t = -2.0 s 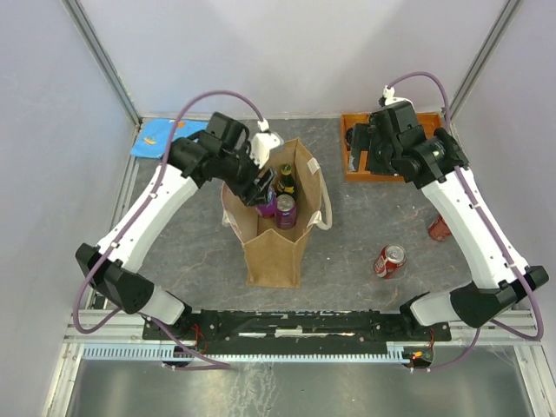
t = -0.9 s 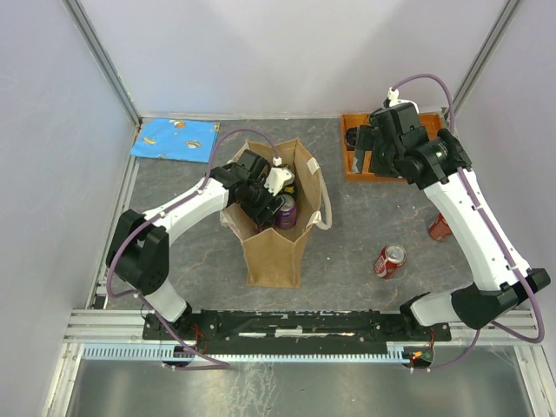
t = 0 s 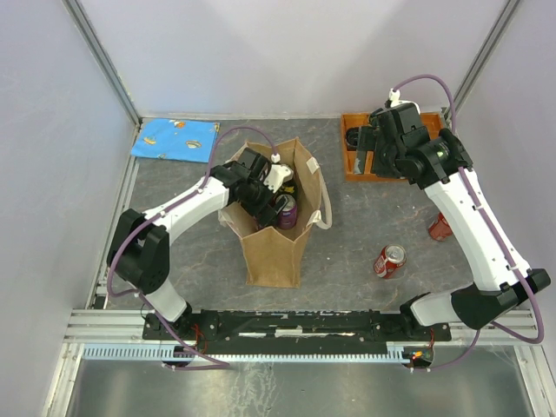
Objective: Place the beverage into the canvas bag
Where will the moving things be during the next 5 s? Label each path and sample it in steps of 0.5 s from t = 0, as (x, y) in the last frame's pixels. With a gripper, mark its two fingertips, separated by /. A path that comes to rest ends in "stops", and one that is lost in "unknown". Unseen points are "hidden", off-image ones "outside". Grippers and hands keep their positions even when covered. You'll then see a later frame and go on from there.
red cola can: (389, 261) (389, 261) (389, 261) (389, 256) (381, 212) (346, 154) (297, 182) (283, 222) (283, 235) hidden hidden
robot's left gripper: (256, 205)/(273, 223) (260, 178)/(279, 198) (253, 167)/(275, 185) (255, 174)/(271, 191) (269, 208)/(276, 232) (268, 246)/(265, 269) (267, 256)/(262, 279) (265, 260)/(260, 283) (259, 247)/(259, 275) (220, 175)/(238, 197) (183, 147)/(201, 148)
robot's right gripper: (360, 167)/(394, 170) (366, 195)/(399, 199) (374, 244)/(406, 250) (382, 260)/(401, 263) (376, 205)/(400, 209) (339, 142)/(363, 142) (292, 176)/(315, 170) (278, 226)/(298, 215) (279, 241)/(299, 229) (281, 254)/(300, 242) (281, 255)/(299, 244)

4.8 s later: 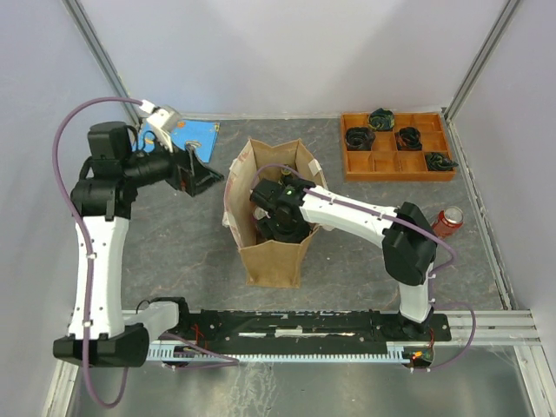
red cola can: (447, 223) (447, 223) (447, 223) hidden (446, 223) (446, 223) (445, 223) (442, 223) (425, 168) (337, 158) (285, 200)
robot's left gripper: (202, 162)/(222, 175) (183, 142)/(200, 143) (185, 146)/(202, 148) (187, 148)/(203, 152) (190, 154)/(208, 161) (192, 159)/(209, 165) (194, 168)/(211, 174) (194, 171)/(211, 178) stops
robot's right gripper: (281, 256)/(299, 244) (282, 256)/(300, 244) (282, 249)/(307, 231) (289, 159)/(322, 148) (427, 174)/(460, 183) (437, 200)/(468, 213) (433, 213)/(460, 224) (433, 223)/(454, 232) (427, 183)/(450, 193) (322, 141)/(347, 142) (274, 209)/(297, 198)

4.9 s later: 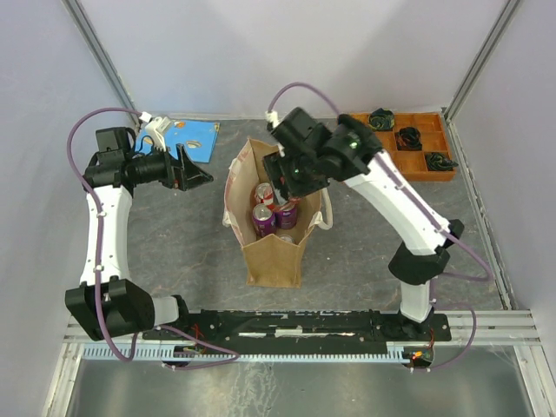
red cola can: (285, 246) (285, 246) (285, 246) (285, 246) (285, 246) (285, 246) (285, 246) (285, 247) (285, 253) stops
red cola can: (288, 196) (270, 220) (266, 236) (265, 244) (266, 247) (266, 248) (266, 249) (266, 250) (266, 257) (267, 262) (267, 266)
tan canvas bag: (275, 215) (275, 215) (274, 215) (272, 215) (271, 215) (271, 215) (271, 216) (270, 216) (267, 221) stops
robot's right gripper: (278, 200)/(302, 190) (260, 227)/(280, 214) (258, 250)/(276, 235) (258, 259)/(275, 244) (258, 261)/(275, 246) (258, 258)/(275, 242) (259, 264)/(274, 247) (261, 267)/(275, 249) (262, 275)/(275, 256) (266, 282)/(278, 263) (265, 286)/(280, 263)

